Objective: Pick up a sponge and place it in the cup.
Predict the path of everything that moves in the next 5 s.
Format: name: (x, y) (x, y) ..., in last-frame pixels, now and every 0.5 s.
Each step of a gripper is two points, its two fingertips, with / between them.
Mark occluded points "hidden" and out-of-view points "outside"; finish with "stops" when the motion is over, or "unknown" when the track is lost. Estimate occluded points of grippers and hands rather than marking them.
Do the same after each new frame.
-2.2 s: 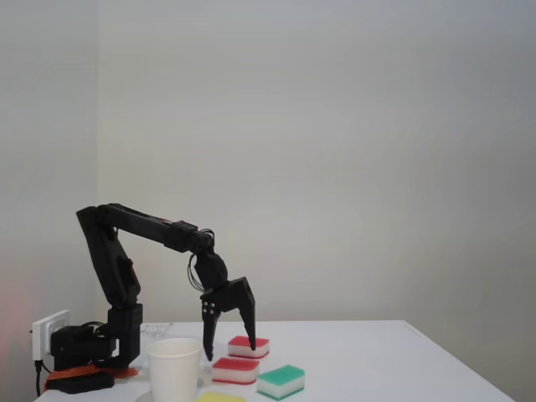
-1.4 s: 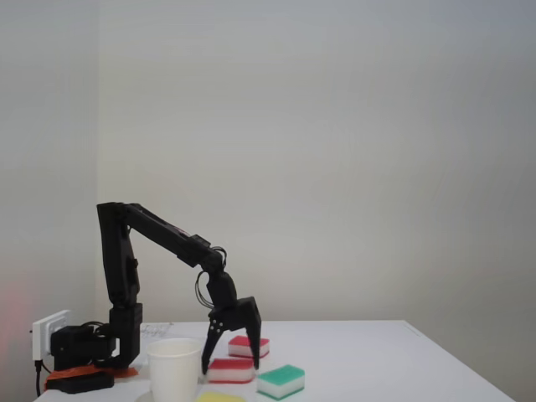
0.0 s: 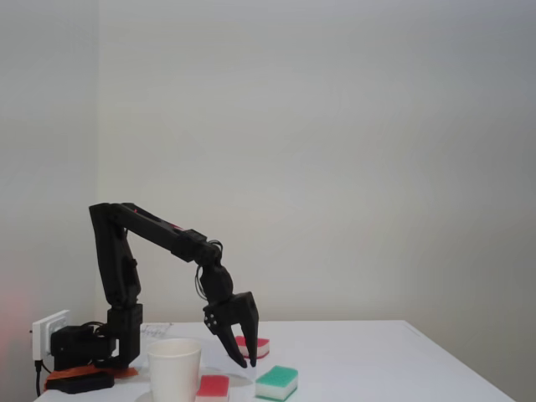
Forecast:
red and white sponge: (249, 347) (249, 347) (249, 347) (249, 347) (255, 347) (269, 347) (256, 317) (217, 305) (173, 320) (161, 337) (164, 338)
black robot gripper: (245, 367)/(253, 366) (218, 351)/(245, 344) (199, 332)/(253, 328) (215, 330)/(264, 324) (231, 343)/(274, 342) (255, 344)/(280, 344) (247, 313)/(262, 312) (210, 300)/(225, 299) (167, 314)/(182, 314) (141, 331)/(183, 333) (156, 312)/(186, 305)

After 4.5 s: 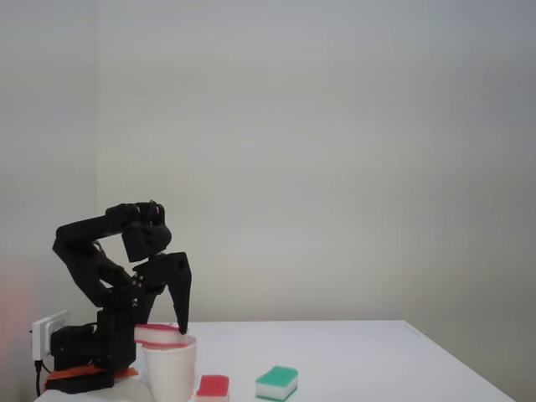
red and white sponge: (161, 337) (164, 338) (166, 338) (176, 337) stops
white paper cup: (171, 370) (169, 370) (170, 368) (180, 358) (184, 353) stops
black robot gripper: (141, 331)/(183, 333) (156, 312)/(186, 305) (176, 301)/(183, 300) (178, 335)/(189, 332) (178, 348)/(192, 344) stops

